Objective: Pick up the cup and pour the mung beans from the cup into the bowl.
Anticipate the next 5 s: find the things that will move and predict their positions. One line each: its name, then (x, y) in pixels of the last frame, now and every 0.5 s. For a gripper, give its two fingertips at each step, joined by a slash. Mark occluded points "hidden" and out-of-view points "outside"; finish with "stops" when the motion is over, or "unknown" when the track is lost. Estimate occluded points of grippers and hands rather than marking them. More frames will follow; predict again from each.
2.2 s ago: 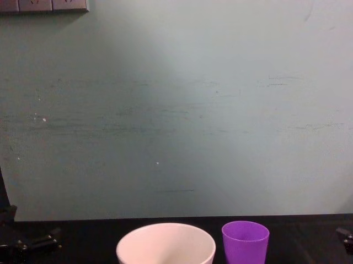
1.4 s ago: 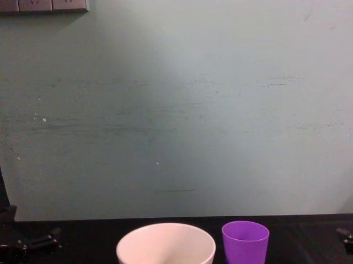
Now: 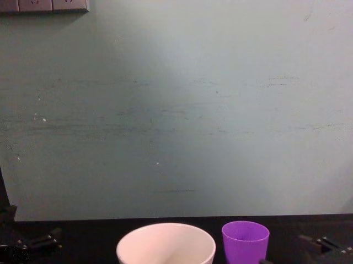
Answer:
purple plastic cup: (245, 253) (245, 253) (244, 253) (251, 239) (260, 221) (267, 205) (270, 199) stops
robot's right gripper: (261, 263)/(298, 240) (233, 254)/(268, 234) (224, 253)/(257, 234) (230, 239)/(256, 224) (248, 193)/(275, 181) (251, 188)/(278, 177) stops

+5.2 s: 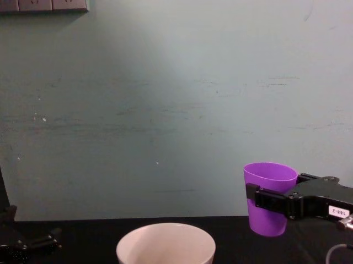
purple plastic cup: (269, 199) (269, 199) (269, 199) (266, 198) (248, 193) (230, 189) (211, 189) (193, 200) (187, 202) (184, 197) (181, 194)
robot's right gripper: (250, 188)/(277, 177) (250, 188)/(277, 177) (250, 188)/(277, 177) (250, 188)/(277, 177) (248, 189)/(275, 174) (227, 191)/(244, 160) (200, 208)/(208, 170) (187, 224)/(183, 185) (185, 226)/(175, 188) (182, 220)/(171, 182) (181, 218)/(169, 181)

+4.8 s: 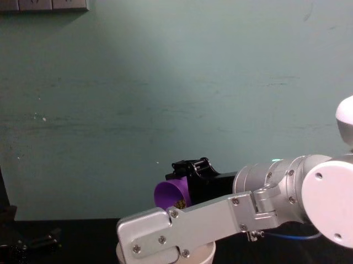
purple plastic cup: (181, 194) (181, 195) (180, 196) (181, 199) (182, 202) (182, 204) (181, 203) (187, 192) (185, 188) (191, 176) (210, 153)
mung beans: (181, 206) (181, 209) (180, 212) (180, 216) (180, 219) (180, 222) (179, 223) (173, 229) hidden hidden hidden
robot's right gripper: (181, 218)/(170, 180) (182, 220)/(169, 183) (181, 222)/(168, 185) (183, 225)/(169, 188) (184, 228)/(169, 191) (184, 229)/(168, 193) (184, 229)/(168, 193) (190, 217)/(166, 187) (195, 210)/(161, 194) (194, 208)/(161, 192) (200, 177)/(176, 147)

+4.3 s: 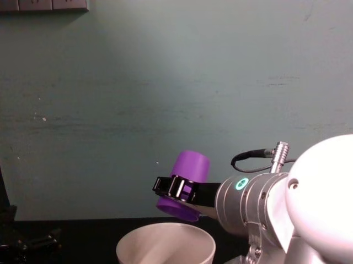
purple plastic cup: (184, 186) (202, 162) (220, 138) (238, 126) (252, 158) (254, 167) (255, 176) (258, 203) (259, 227) (254, 233) (251, 248)
robot's right gripper: (195, 209)/(161, 193) (194, 197)/(162, 178) (210, 154)/(204, 114) (227, 136)/(246, 102) (236, 157)/(261, 134) (235, 166)/(260, 146) (235, 167)/(260, 147) (242, 196)/(267, 184) (241, 221)/(265, 211) (238, 224)/(261, 214) (232, 225)/(264, 212)

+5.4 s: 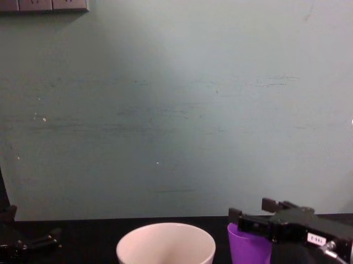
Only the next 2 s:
robot's right gripper: (232, 214)/(264, 203) (257, 179)/(294, 170) (300, 183)/(341, 170) (303, 231)/(341, 210) (302, 233)/(341, 211)

